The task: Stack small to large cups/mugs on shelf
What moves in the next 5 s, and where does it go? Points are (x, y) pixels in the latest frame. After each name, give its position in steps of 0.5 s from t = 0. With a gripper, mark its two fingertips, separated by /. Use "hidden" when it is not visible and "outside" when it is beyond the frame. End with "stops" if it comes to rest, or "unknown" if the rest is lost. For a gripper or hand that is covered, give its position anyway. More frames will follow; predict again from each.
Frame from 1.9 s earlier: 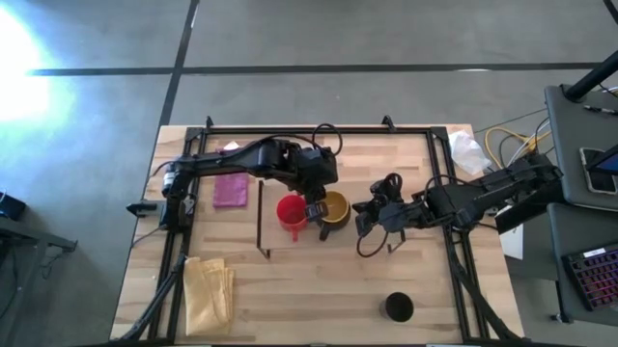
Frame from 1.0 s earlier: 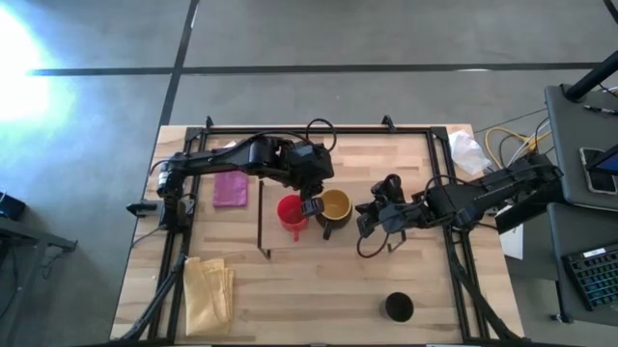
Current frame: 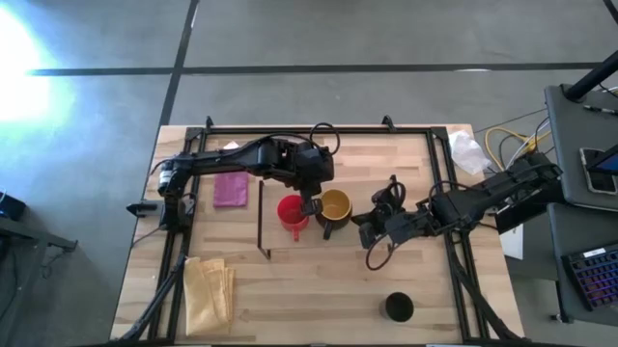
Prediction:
dark gray cup: (397, 307) (397, 307) (397, 307) (397, 307) (397, 307) (397, 307) (392, 308) (385, 291) (379, 273) (381, 250) (385, 225)
robot's left gripper: (321, 183)/(322, 187) (321, 191)/(322, 194) (318, 196)/(318, 199) (311, 181)/(311, 184) (298, 185)/(298, 188) (289, 219)/(290, 223) (281, 228)/(282, 231) (279, 233)/(280, 236) (279, 233)/(280, 237) (285, 239)/(285, 242) (285, 240)/(286, 244)
robot's right gripper: (352, 218)/(352, 218) (353, 214)/(353, 214) (355, 211)/(355, 211) (364, 202)/(365, 201) (398, 249)/(402, 246) (413, 298)/(418, 295) (401, 306)/(406, 303) (405, 300)/(406, 300) (402, 269)/(402, 269) (392, 230)/(392, 230) (410, 200)/(410, 200)

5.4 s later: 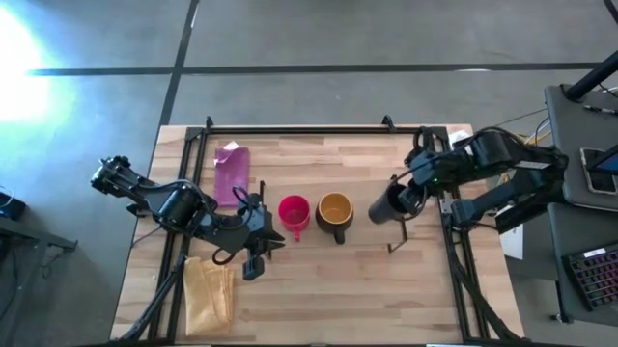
robot's left gripper: (285, 241)/(286, 244) (285, 241)/(285, 245) (285, 242)/(285, 245) (285, 242)/(285, 245) (285, 242)/(285, 245) (285, 242)/(285, 246) (290, 247)/(288, 251) (264, 183)/(262, 187) (242, 188)/(240, 191) (228, 183)/(228, 186) (223, 181)/(223, 184)
robot's right gripper: (404, 191)/(404, 191) (395, 194)/(395, 194) (393, 195)/(395, 193) (392, 198)/(394, 196) (391, 198)/(394, 194) (391, 187)/(394, 183) (415, 255)/(411, 245) (458, 228)/(453, 221) (453, 220)/(448, 215) (413, 224)/(411, 219) (406, 227)/(404, 223)

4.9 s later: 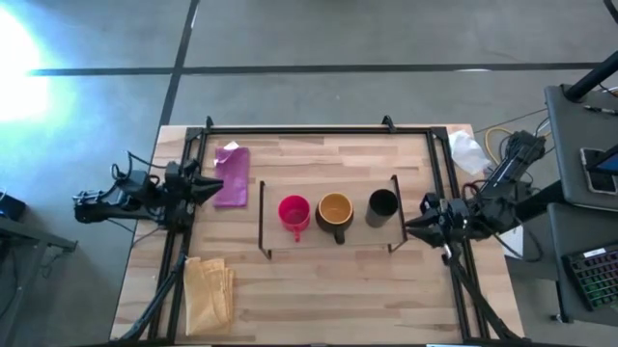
robot's left gripper: (225, 183)/(225, 185) (223, 184)/(223, 186) (224, 184)/(224, 187) (225, 184)/(225, 186) (226, 185)/(226, 188) (230, 190)/(230, 193) (231, 197)/(231, 199) stops
robot's right gripper: (406, 229)/(404, 224) (430, 250)/(427, 246) (433, 225)/(430, 222) (417, 189)/(417, 185) (406, 195)/(405, 192) (403, 191)/(403, 189) (404, 181)/(404, 179) stops

